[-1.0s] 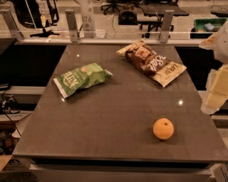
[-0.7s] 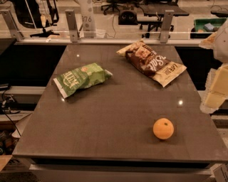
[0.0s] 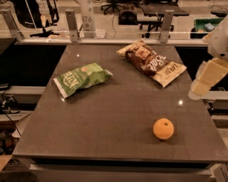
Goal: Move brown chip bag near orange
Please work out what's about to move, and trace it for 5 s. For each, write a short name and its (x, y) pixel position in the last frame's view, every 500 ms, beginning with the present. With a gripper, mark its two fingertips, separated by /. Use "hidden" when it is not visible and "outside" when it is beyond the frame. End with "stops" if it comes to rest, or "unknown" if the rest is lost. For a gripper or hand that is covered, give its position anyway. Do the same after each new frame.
robot gripper: (193, 97)/(203, 40) (186, 89)/(196, 49) (178, 80)/(190, 57) (173, 78)/(183, 58) (167, 78)/(176, 61) (162, 78)/(170, 62) (156, 79)/(164, 63) (155, 76)/(162, 64) (156, 73)/(160, 66) (161, 71)/(163, 66) (163, 72)/(165, 68)

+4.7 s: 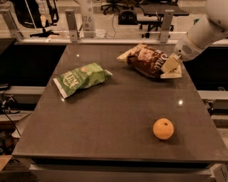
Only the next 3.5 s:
brown chip bag: (150, 62) (148, 66) (150, 68) (155, 71) (161, 76) (163, 81) (165, 86) (166, 96)
robot gripper: (162, 70)/(165, 66) (163, 73)/(165, 68) (167, 75)/(169, 70) (173, 78)/(175, 73) (181, 83)/(182, 77) (184, 88)/(185, 82) (185, 93)/(186, 86) (183, 102)/(184, 86)

